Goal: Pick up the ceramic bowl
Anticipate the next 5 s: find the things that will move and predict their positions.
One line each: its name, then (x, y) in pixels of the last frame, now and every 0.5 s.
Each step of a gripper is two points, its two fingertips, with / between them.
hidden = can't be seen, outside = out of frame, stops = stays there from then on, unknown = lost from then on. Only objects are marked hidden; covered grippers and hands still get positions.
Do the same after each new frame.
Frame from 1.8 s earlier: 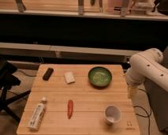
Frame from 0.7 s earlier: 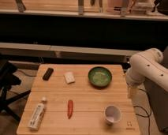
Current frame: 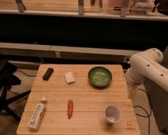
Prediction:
robot's right gripper: (130, 97)/(126, 79) (130, 92)/(124, 74) (130, 90)/(124, 73) (129, 87)/(121, 70) (128, 85)/(120, 69) (127, 84)/(118, 69) (126, 83)/(116, 69) (125, 83)/(114, 69) (124, 83)/(112, 70) (123, 83)/(111, 71) (122, 84)/(110, 72)

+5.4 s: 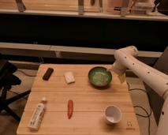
robot's right gripper: (121, 84)/(109, 73) (120, 85)/(107, 75) (120, 86)/(107, 76) (119, 86)/(106, 77) (118, 87)/(106, 77) (118, 87)/(106, 78) (118, 87)/(105, 78) (118, 88)/(105, 79) (118, 88)/(106, 79) (116, 87)/(107, 80) (113, 84)/(110, 83)

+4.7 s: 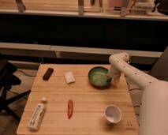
green ceramic bowl: (100, 77) (102, 77) (102, 76) (102, 75) (102, 74) (103, 74) (103, 73) (104, 72) (104, 71) (105, 69) (105, 68)
robot's right gripper: (115, 86)/(108, 82) (112, 84)/(111, 83) (113, 81)/(112, 80) (113, 80)/(112, 79) (114, 78)/(112, 77) (115, 77)/(113, 76) (115, 76)/(114, 75) (116, 75)/(114, 74) (116, 74)/(115, 73) (117, 73)/(115, 72) (117, 72)/(115, 71)

